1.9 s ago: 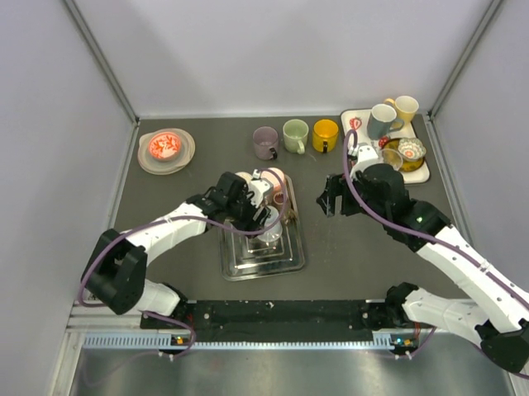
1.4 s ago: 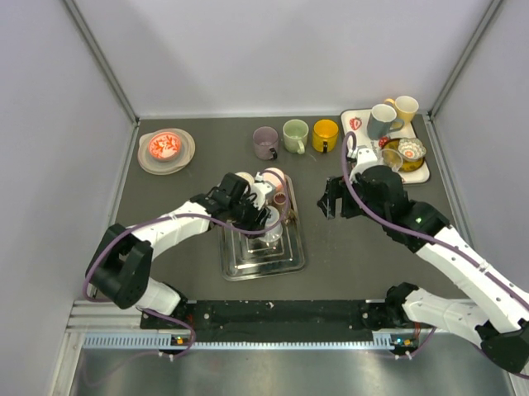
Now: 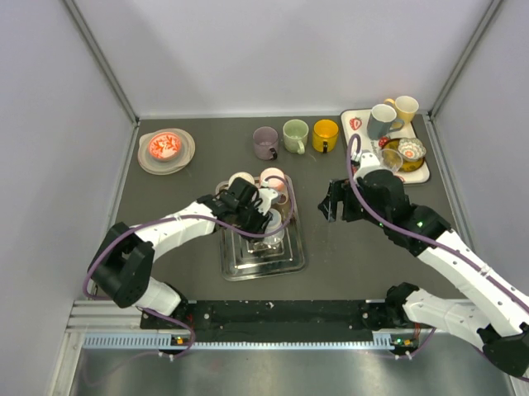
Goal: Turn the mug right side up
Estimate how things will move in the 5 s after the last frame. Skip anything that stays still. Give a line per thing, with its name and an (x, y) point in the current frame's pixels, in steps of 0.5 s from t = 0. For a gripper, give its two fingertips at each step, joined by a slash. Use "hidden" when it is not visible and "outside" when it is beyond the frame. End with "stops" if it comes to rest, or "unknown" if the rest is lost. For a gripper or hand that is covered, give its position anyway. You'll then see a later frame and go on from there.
pale blue footed mug: (271, 226) (273, 233) (275, 239) (282, 218) (283, 198) (282, 192) (285, 193) (284, 190) (282, 187) (280, 184) (295, 178)
robot's left gripper: (257, 234)/(263, 240) (262, 235)/(264, 237) (262, 248)/(263, 249) (273, 231)/(274, 232) (279, 215)/(280, 216) (281, 210)/(281, 211) (284, 213)/(284, 213) (285, 211)/(285, 212) (284, 208)/(284, 209) (281, 207)/(282, 208) (251, 207)/(255, 216)
robot's right gripper: (320, 205)/(342, 201) (320, 208)/(342, 204) (318, 212)/(339, 207) (318, 225)/(335, 219) (306, 238)/(311, 231) (300, 227)/(298, 221) (295, 216)/(292, 212) (289, 215)/(288, 213) (287, 209)/(286, 208) (285, 206)/(285, 206) (302, 199)/(303, 199)

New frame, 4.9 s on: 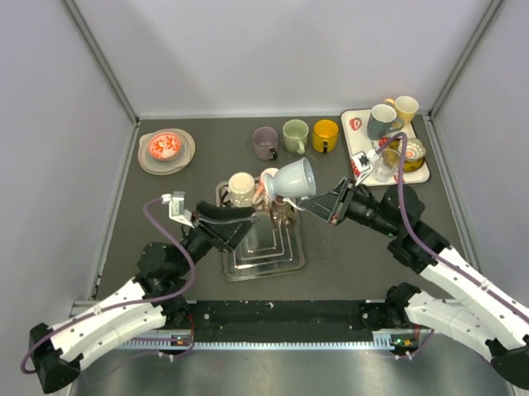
pale blue footed mug: (292, 181) (323, 157) (330, 166) (331, 165) stops
robot's left gripper: (255, 208)/(258, 217) (239, 212)/(250, 215) (234, 217)/(245, 218) (233, 221)/(246, 219) (234, 221)/(250, 219) (240, 228)/(261, 224) (276, 220)/(295, 210) (280, 225)/(295, 213) (278, 218)/(289, 207) (283, 217)/(289, 211) (282, 218)/(283, 216)
robot's right gripper: (300, 201)/(301, 200) (328, 174)/(330, 174) (334, 179)/(336, 179) (333, 178)/(335, 177) (329, 171)/(343, 172) (329, 176)/(345, 176) (339, 203)/(355, 203) (342, 205)/(358, 205) (344, 207)/(361, 207) stops

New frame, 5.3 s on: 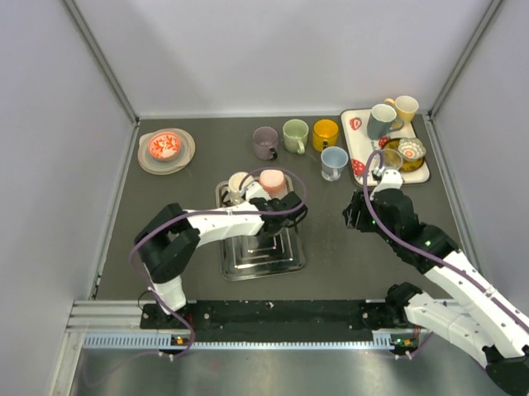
small brown striped mug: hidden hidden (279, 238) (278, 219) (280, 205) (287, 204) (290, 204) (289, 200) (288, 198) (288, 199) (294, 192)
robot's left gripper: (276, 222)/(277, 221) (277, 238)/(278, 238) (275, 249)/(277, 249) (282, 234)/(283, 234) (281, 215)/(282, 215) (290, 219)/(290, 219) (294, 220)/(294, 219) (294, 218)/(294, 218) (294, 213)/(294, 213) (293, 217)/(293, 217) (277, 215)/(277, 215)
robot's right gripper: (345, 211)/(361, 211) (342, 219)/(358, 219) (335, 229)/(349, 229) (315, 233)/(326, 232) (305, 233)/(309, 231) (300, 226)/(302, 225) (297, 222)/(299, 222) (297, 217)/(297, 217) (296, 212)/(296, 212) (298, 215)/(298, 215) (306, 212)/(307, 212)

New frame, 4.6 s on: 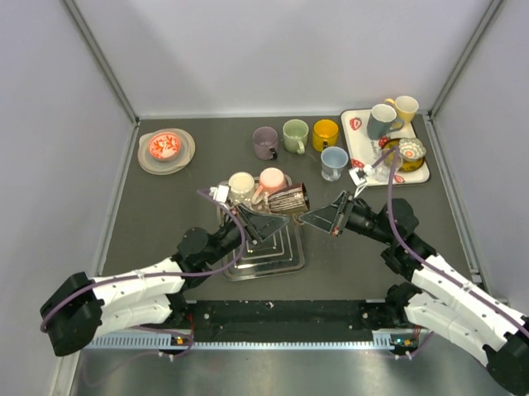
small brown striped mug: (288, 200) (297, 189) (305, 177) (305, 170) (308, 164) stops
robot's left gripper: (288, 217)/(289, 217) (267, 215)/(268, 216) (237, 222)/(240, 222) (231, 229)/(235, 228) (224, 230)/(238, 228) (222, 231)/(237, 228) (214, 214)/(237, 214) (212, 200)/(231, 200) (218, 191)/(231, 194) (225, 196)/(234, 198) (229, 199)/(235, 201)
robot's right gripper: (300, 215)/(300, 215) (313, 196)/(313, 196) (317, 189)/(318, 189) (309, 181)/(310, 181) (312, 172)/(313, 172) (306, 172)/(315, 171) (302, 157)/(323, 157) (311, 201)/(330, 199) (313, 211)/(331, 208) (315, 214)/(332, 211) (313, 218)/(330, 215)

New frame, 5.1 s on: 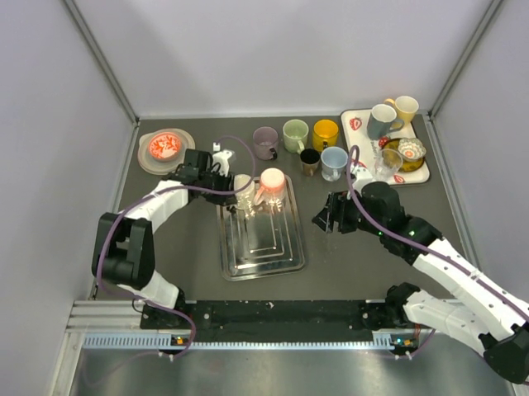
cream mug with black handle: (242, 191) (242, 191) (241, 191) (239, 203) (241, 217) (245, 217) (246, 215) (247, 214) (247, 214) (246, 193) (266, 193)
robot's left gripper: (229, 199)/(236, 201) (229, 199)/(234, 202) (231, 201)/(233, 202) (228, 207)/(230, 208) (231, 217)/(233, 218) (237, 222)/(240, 222) (232, 226)/(242, 229) (234, 226)/(242, 229) (237, 228)/(240, 229) (238, 211)/(240, 211) (265, 213)/(266, 214)
robot's right gripper: (313, 219)/(330, 216) (313, 220)/(330, 217) (313, 221)/(330, 218) (312, 221)/(329, 219) (305, 229)/(320, 228) (303, 230)/(318, 229) (304, 232)/(319, 230) (306, 233)/(321, 232) (306, 232)/(321, 231) (301, 235)/(314, 233) (289, 236)/(294, 232)

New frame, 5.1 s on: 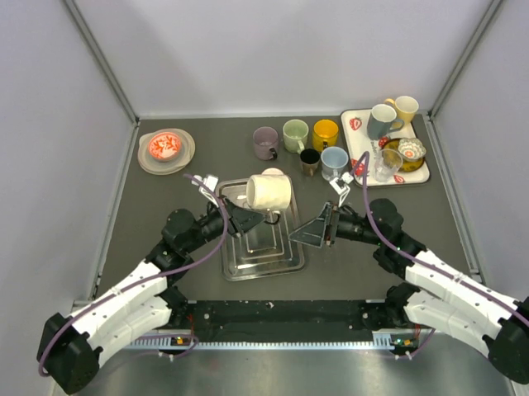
cream mug with black handle: (269, 193) (275, 193) (279, 192) (276, 188) (271, 191) (270, 192) (272, 190) (270, 184) (271, 190) (274, 193) (282, 183)
robot's left gripper: (266, 213)/(267, 213) (275, 213)/(276, 213) (278, 215)/(278, 215) (277, 211)/(277, 211) (273, 215)/(274, 216) (271, 216)/(272, 217) (273, 213)/(273, 213) (273, 209)/(273, 210) (274, 214)/(274, 215) (271, 218)/(272, 221) (249, 211)/(252, 213)
robot's right gripper: (288, 235)/(293, 231) (281, 229)/(285, 226) (278, 219)/(279, 218) (276, 215)/(276, 215) (276, 219)/(277, 218) (279, 216)/(279, 216) (276, 215)/(277, 214) (273, 211)/(273, 211) (276, 215)/(276, 215) (279, 218)/(279, 218) (290, 208)/(291, 208)

